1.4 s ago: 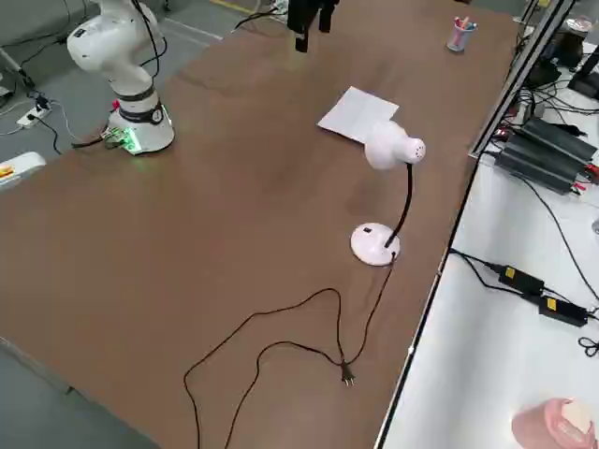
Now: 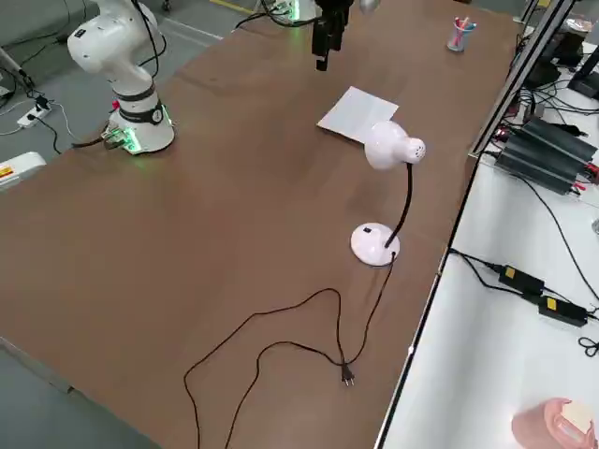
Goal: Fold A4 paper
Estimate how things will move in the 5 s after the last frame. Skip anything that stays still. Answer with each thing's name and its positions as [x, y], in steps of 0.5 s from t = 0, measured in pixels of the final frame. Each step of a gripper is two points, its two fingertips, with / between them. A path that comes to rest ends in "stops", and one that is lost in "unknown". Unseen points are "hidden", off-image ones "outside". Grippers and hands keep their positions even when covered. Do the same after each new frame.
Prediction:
left gripper: [321, 69]/[335, 50] [325, 82]/[336, 68] [330, 95]/[336, 86] [334, 108]/[337, 105] [336, 124]/[339, 121] [337, 134]/[340, 131] [335, 136]/[338, 133] [334, 137]/[337, 133] [336, 137]/[340, 132] stops
right gripper: outside outside outside [407, 58]/[410, 55] [399, 81]/[402, 78] [393, 96]/[395, 94] [389, 101]/[392, 98] [386, 105]/[389, 102] stops

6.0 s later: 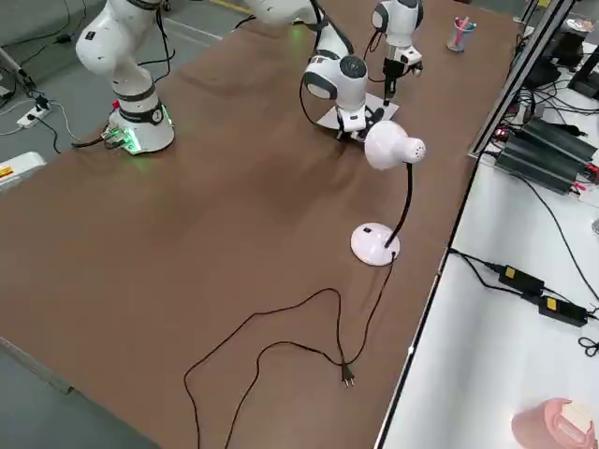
white A4 paper: [358, 115] [358, 113] [360, 110] [362, 106] [364, 103] [365, 100] stops
left gripper: [341, 139]/[346, 131] [342, 135]/[346, 132] [344, 130]/[346, 127] [345, 125]/[348, 122] [346, 119]/[349, 116] [349, 115]/[351, 112] [350, 109]/[353, 106] [352, 102]/[355, 99] [352, 100]/[355, 97] [351, 103]/[353, 101] [349, 107]/[352, 104]

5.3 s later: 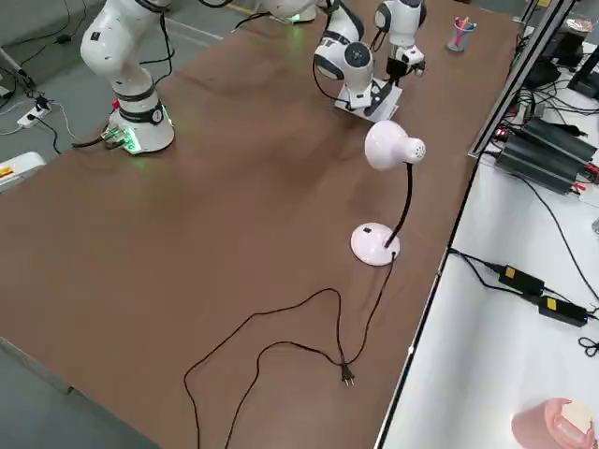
left gripper: [348, 109]/[351, 107] [348, 111]/[351, 108] [348, 112]/[351, 109] [346, 111]/[349, 107] [340, 106]/[344, 102] [336, 104]/[340, 100] [337, 106]/[340, 103] [338, 107]/[341, 104] [340, 108]/[343, 105] [350, 113]/[353, 110] [359, 117]/[362, 114]
right gripper: [388, 102]/[391, 99] [402, 90]/[405, 87] [415, 79]/[418, 75] [428, 68]/[429, 63] [441, 59]/[438, 51] [449, 53]/[443, 43] outside outside outside outside outside

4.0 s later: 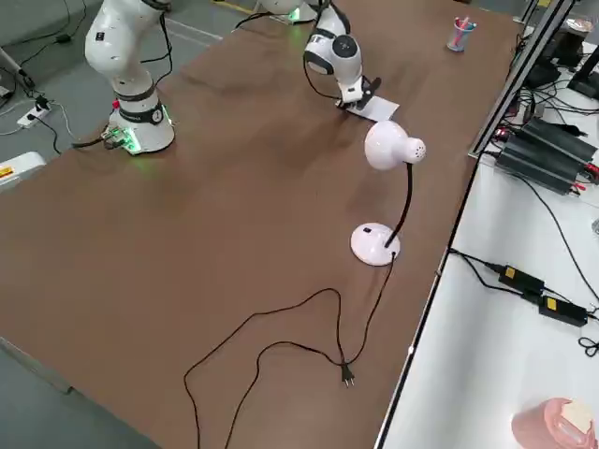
left gripper: [340, 108]/[343, 105] [350, 113]/[353, 110] [359, 117]/[362, 114] [364, 118]/[366, 116] [368, 120]/[371, 117] [373, 123]/[375, 120] [373, 119]/[376, 116] [368, 102]/[372, 98] [363, 86]/[367, 81] [335, 81]/[348, 62] [312, 75]/[333, 53]

